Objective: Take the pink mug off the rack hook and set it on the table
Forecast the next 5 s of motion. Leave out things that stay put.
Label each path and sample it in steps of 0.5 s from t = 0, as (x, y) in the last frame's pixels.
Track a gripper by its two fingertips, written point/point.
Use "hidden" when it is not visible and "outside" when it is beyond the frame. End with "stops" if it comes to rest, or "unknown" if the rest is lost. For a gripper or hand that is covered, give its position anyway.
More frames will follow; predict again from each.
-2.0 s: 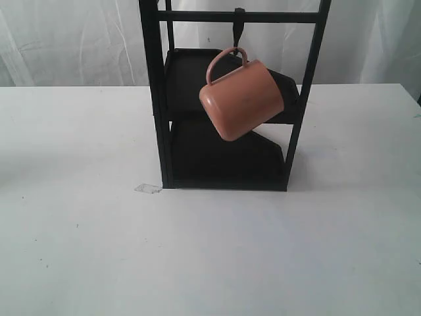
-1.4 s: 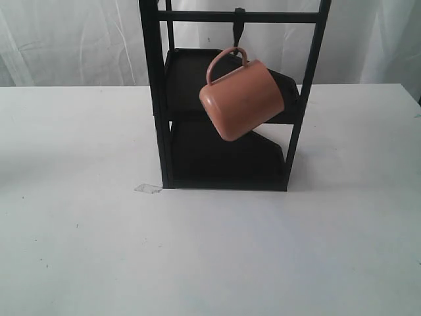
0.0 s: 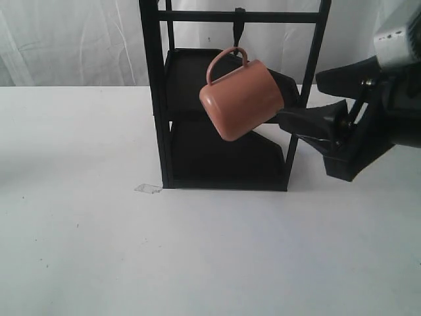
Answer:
pink mug: (241, 98) (241, 98) (241, 98) (228, 99) (227, 90) (230, 101) (237, 167) (247, 228) (253, 228) (257, 229) (258, 232)
robot's right gripper: (282, 118)/(319, 82) (253, 92)/(283, 65) (236, 115)/(259, 90) (211, 127)/(228, 104) (213, 111)/(216, 108) (219, 102)/(221, 99) (233, 201)/(235, 197) (255, 261)/(256, 255) (250, 251)/(252, 246) (250, 258)/(252, 254) (255, 265)/(256, 260)

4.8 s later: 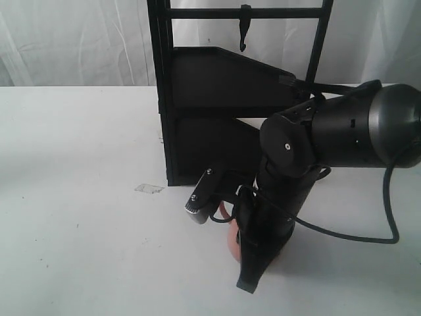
robot's right gripper: (251, 260)/(253, 255) (255, 265)/(256, 260) (248, 270)/(258, 241) (255, 246)/(267, 219) (303, 224)/(303, 223) (326, 203)/(326, 203) (383, 253)/(383, 252) (399, 267)/(399, 267) (406, 264)/(406, 264) outside outside

